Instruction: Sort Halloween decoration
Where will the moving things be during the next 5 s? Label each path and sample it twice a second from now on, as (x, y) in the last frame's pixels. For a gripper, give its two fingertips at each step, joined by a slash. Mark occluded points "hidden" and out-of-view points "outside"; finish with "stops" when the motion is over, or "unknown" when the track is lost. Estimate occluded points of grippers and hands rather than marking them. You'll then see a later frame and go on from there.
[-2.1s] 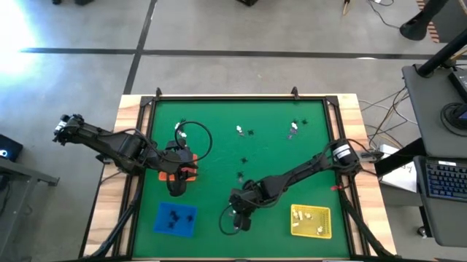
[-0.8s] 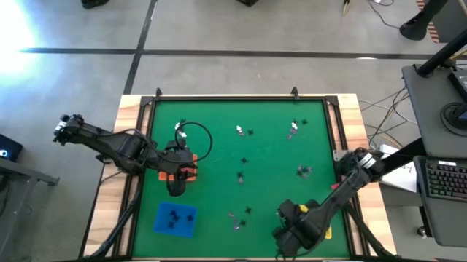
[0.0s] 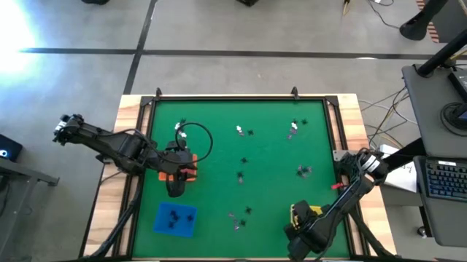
robot's left gripper: (197, 170)/(197, 176) (192, 160)/(192, 165) (185, 138)/(188, 144) (179, 120)/(185, 123) (186, 116)/(192, 119) (180, 122)/(186, 124) (183, 120)/(189, 122) (180, 120)/(186, 121) (182, 121)/(186, 122) (182, 122)/(182, 122) (189, 120)/(189, 120)
robot's right gripper: (309, 220)/(310, 220) (305, 219)/(310, 217) (278, 191)/(283, 188) (278, 152)/(281, 148) (280, 133)/(282, 128) (275, 127)/(278, 122) (274, 128)/(276, 123) stops

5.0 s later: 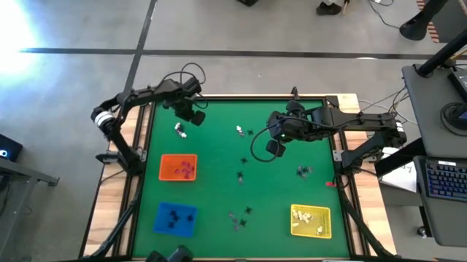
robot's left gripper: (189, 120)/(189, 120) (192, 136)/(192, 136) (187, 176)/(187, 176) (177, 205)/(177, 205) (174, 216)/(174, 216) (174, 216)/(174, 217) (176, 210)/(177, 215) (178, 186)/(179, 191) (178, 179)/(180, 183) stops
robot's right gripper: (271, 129)/(273, 125) (271, 130)/(274, 125) (271, 130)/(274, 125) (270, 132)/(273, 127) (269, 144)/(273, 140) (270, 158)/(273, 154) (270, 157)/(274, 152) (276, 146)/(279, 144) (290, 127)/(295, 125) (293, 129)/(297, 129) (295, 130)/(298, 130)

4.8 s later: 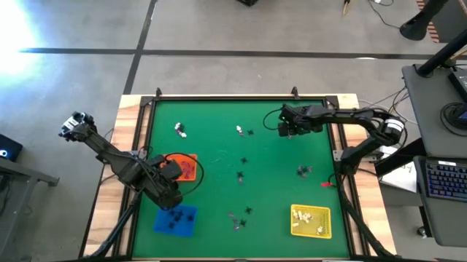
robot's left gripper: (179, 179)/(180, 183) (179, 179)/(180, 184) (178, 179)/(180, 183) (177, 178)/(178, 182) (175, 170)/(176, 174) (174, 167)/(175, 171) (171, 165)/(172, 169) (169, 163)/(171, 167) stops
robot's right gripper: (294, 130)/(298, 129) (295, 132)/(297, 131) (297, 130)/(297, 130) (294, 131)/(294, 131) (278, 140)/(278, 140) (250, 147)/(250, 147) (229, 155)/(229, 155) (210, 162)/(210, 162) (197, 166)/(197, 166) (191, 169)/(191, 169) (191, 167)/(191, 167)

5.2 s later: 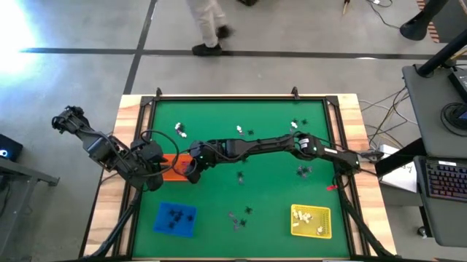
robot's left gripper: (168, 162)/(170, 166) (168, 162)/(170, 166) (168, 162)/(170, 167) (175, 168)/(176, 172) (185, 176)/(187, 180) (204, 186)/(205, 193) (218, 207)/(217, 215) (228, 217)/(227, 225) (233, 216)/(232, 223) (235, 214)/(233, 221) (236, 216)/(235, 221)
robot's right gripper: (189, 166)/(189, 166) (188, 166)/(189, 164) (198, 165)/(200, 163) (243, 161)/(244, 158) (258, 170)/(259, 166) (262, 185)/(264, 181) (265, 192)/(266, 188) stops

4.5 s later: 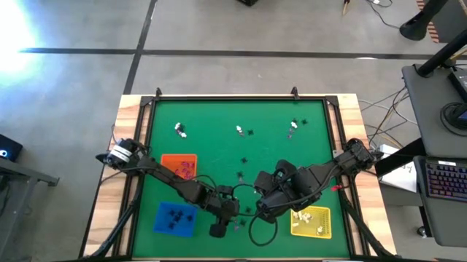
small purple decoration: (235, 221) hidden hidden hidden hidden hidden hidden hidden hidden hidden (182, 167)
robot's left gripper: (235, 214)/(233, 221) (236, 216)/(235, 221) (236, 219)/(235, 224) (237, 220)/(236, 223) (235, 221)/(235, 221) (223, 208)/(223, 208) (203, 183)/(203, 183) (187, 168)/(187, 168) (179, 161)/(180, 163) (183, 143)/(185, 145) (176, 122)/(178, 123)
robot's right gripper: (265, 192)/(266, 188) (264, 192)/(266, 188) (264, 192)/(266, 188) (264, 192)/(266, 188) (264, 192)/(266, 188) (263, 188)/(265, 184) (260, 180)/(262, 176) (256, 164)/(258, 160) (255, 149)/(256, 145) (255, 135)/(256, 131) (254, 131)/(255, 127)

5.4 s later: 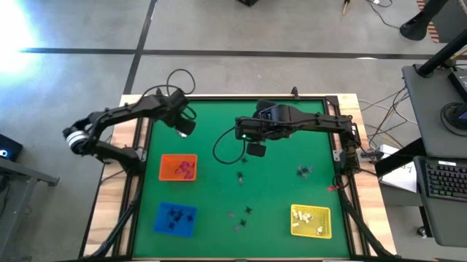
robot's left gripper: (179, 124)/(181, 125) (175, 127)/(179, 129) (178, 128)/(182, 131) (179, 133)/(184, 135) (181, 133)/(186, 132) (181, 133)/(185, 132) (182, 132)/(186, 130) (179, 135)/(184, 133) (175, 136)/(180, 135) (175, 134)/(180, 137) (178, 130)/(181, 133)

